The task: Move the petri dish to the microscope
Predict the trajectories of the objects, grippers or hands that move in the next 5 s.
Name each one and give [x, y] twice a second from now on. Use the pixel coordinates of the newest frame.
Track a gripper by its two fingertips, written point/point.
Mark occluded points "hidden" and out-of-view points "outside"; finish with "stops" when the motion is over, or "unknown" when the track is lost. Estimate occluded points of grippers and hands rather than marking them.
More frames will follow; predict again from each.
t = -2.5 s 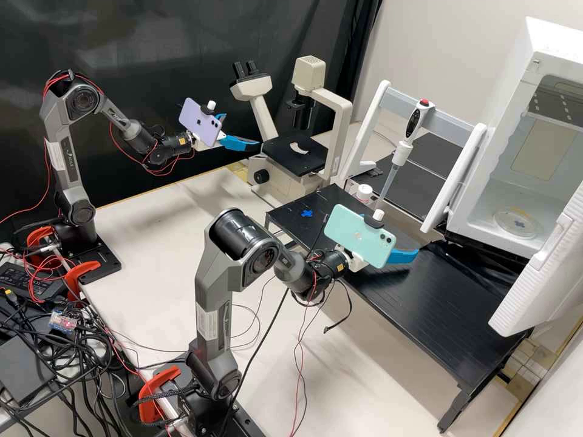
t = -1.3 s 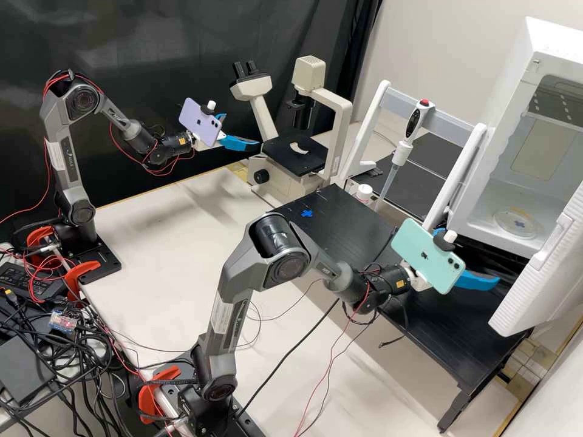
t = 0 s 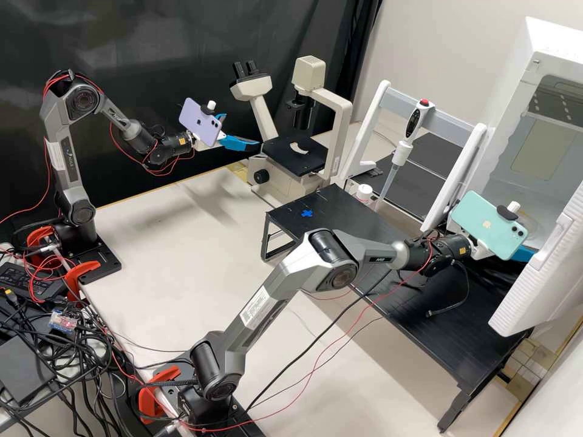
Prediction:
clear petri dish: [516, 224] [516, 224] [516, 224] [516, 224] [516, 224] [516, 224] hidden hidden hidden hidden [486, 240]
robot's right gripper: [544, 254]/[498, 213] [547, 250]/[499, 211] [550, 238]/[499, 204] [542, 239]/[492, 203] [537, 235]/[504, 212] [537, 237]/[503, 214] [536, 241]/[503, 217] [538, 241]/[504, 218] [557, 249]/[522, 224] [547, 244]/[512, 219] [525, 255]/[490, 225]

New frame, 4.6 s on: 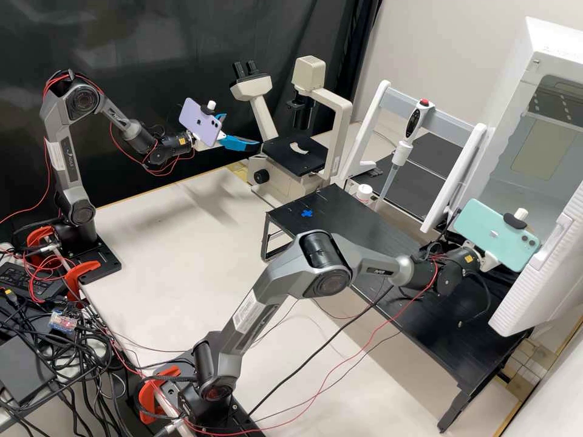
clear petri dish: hidden [486, 240] [422, 211] [358, 181] [293, 152] hidden hidden hidden hidden hidden hidden
robot's right gripper: [545, 246]/[509, 220] [512, 255]/[477, 225] [428, 227]/[393, 206] [345, 170]/[308, 162] [313, 150]/[279, 148] [314, 146]/[282, 143] [316, 152]/[286, 147] [321, 156]/[292, 149] [316, 154]/[286, 148] [323, 158]/[277, 150] [324, 163]/[278, 154]

